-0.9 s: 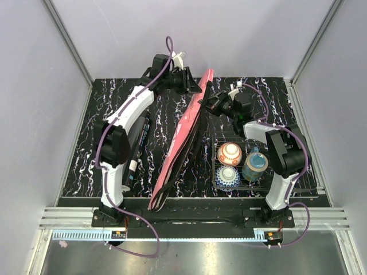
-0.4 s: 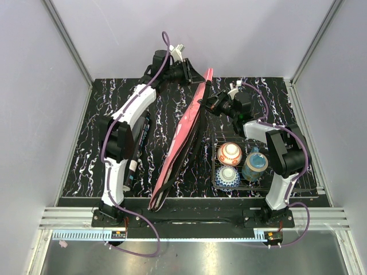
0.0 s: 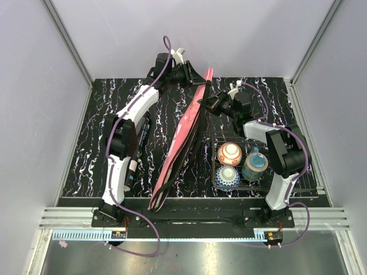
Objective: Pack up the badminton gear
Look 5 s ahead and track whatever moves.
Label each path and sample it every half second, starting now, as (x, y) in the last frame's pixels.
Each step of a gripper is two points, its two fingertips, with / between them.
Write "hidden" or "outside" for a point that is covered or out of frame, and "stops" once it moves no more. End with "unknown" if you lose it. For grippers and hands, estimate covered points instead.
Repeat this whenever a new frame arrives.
pink racket bag: (183, 139) (183, 139) (183, 139) (183, 139) (181, 142) (181, 144) (180, 148) (179, 148) (180, 144) (194, 132) (206, 123)
robot's left gripper: (203, 82)/(205, 81) (205, 80)/(206, 80) (205, 81)/(206, 80) (206, 81)/(206, 81) (201, 93)/(201, 93) (199, 100)/(199, 100) (199, 102)/(199, 102) (199, 103)/(199, 103) (196, 128)/(196, 128) (172, 155)/(172, 155) (167, 164)/(167, 164)
robot's right gripper: (199, 102)/(199, 102) (199, 101)/(199, 101) (199, 101)/(199, 101) (199, 101)/(199, 101) (197, 103)/(197, 103) (200, 104)/(203, 108) (210, 85)/(219, 91) (197, 99)/(202, 102) (206, 98)/(206, 98) (218, 93)/(218, 93) (240, 86)/(240, 86)

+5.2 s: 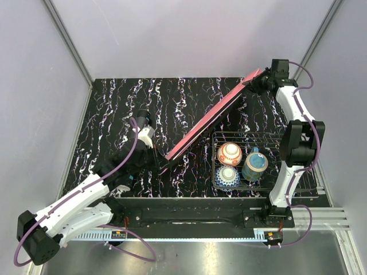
pink racket bag: (210, 120) (213, 119) (214, 118) (214, 117) (219, 112) (230, 104) (225, 113) (230, 111) (231, 111) (230, 111) (227, 112)
robot's left gripper: (168, 162)/(168, 162) (172, 166)/(172, 166) (178, 176)/(178, 176) (176, 177)/(176, 177) (174, 177)/(174, 177) (166, 196)/(167, 196) (163, 143)/(176, 139) (172, 153)/(179, 155) (170, 164)/(176, 164) (171, 164)/(175, 165) (166, 169)/(166, 169)
robot's right gripper: (246, 85)/(246, 85) (246, 83)/(246, 83) (238, 80)/(238, 80) (239, 78)/(239, 78) (240, 76)/(240, 76) (275, 73)/(275, 73) (260, 86)/(260, 86) stops

